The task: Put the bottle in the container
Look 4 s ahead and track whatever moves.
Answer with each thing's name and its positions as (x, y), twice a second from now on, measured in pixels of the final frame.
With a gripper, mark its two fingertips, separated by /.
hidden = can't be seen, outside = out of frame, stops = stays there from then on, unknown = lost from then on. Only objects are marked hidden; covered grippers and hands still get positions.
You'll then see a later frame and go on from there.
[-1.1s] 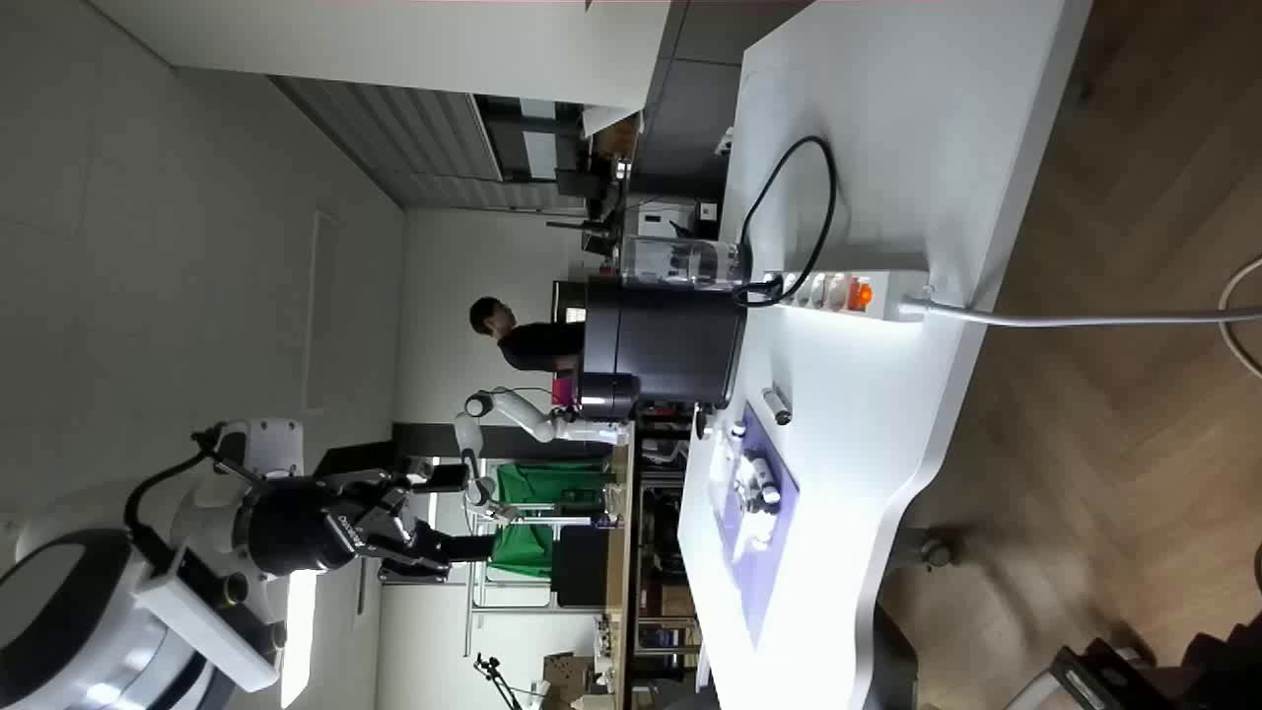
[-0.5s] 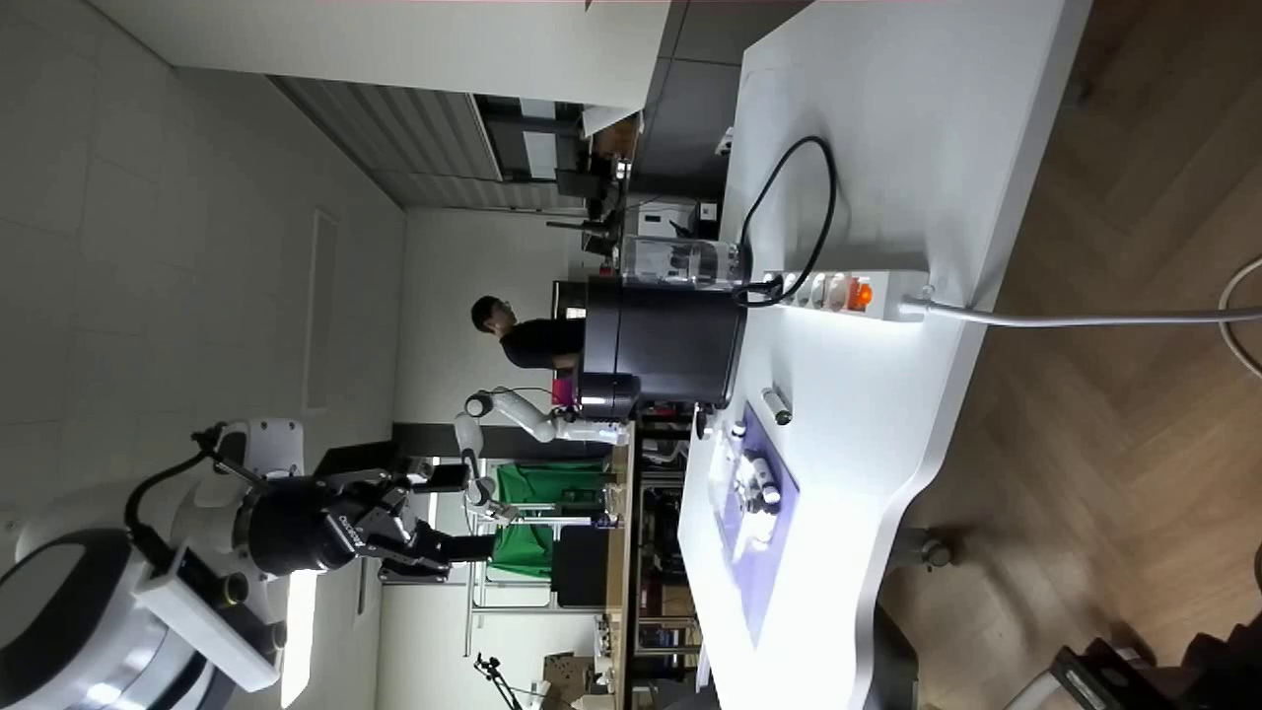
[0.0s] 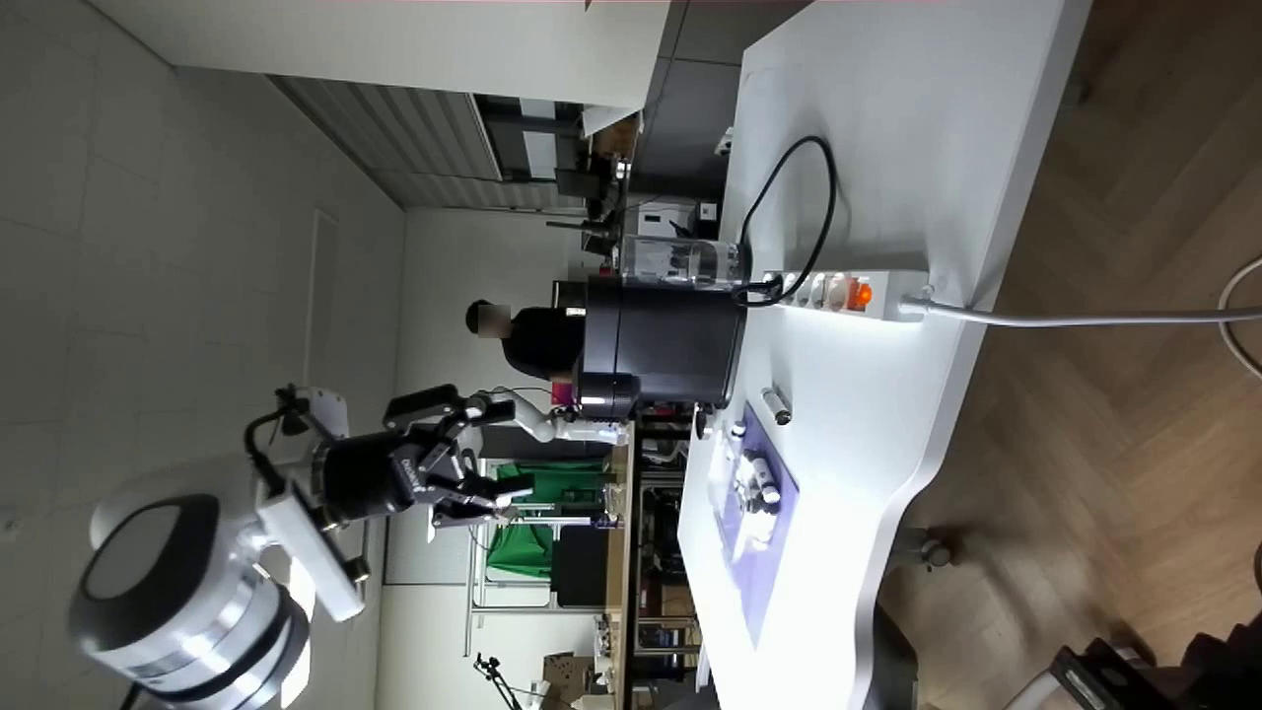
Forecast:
small bottle with dark cap: (777, 406) (777, 406) (777, 406) (777, 406) (777, 406) (777, 406) (775, 405) (760, 398) (716, 413)
black two-finger gripper: (515, 410)/(534, 483) (628, 360)/(637, 427) (666, 355)/(670, 420) (665, 352)/(669, 417) (703, 347)/(710, 408) (759, 365)/(760, 418) (774, 383)/(770, 415) (763, 384)/(759, 404) (719, 402)/(716, 419)

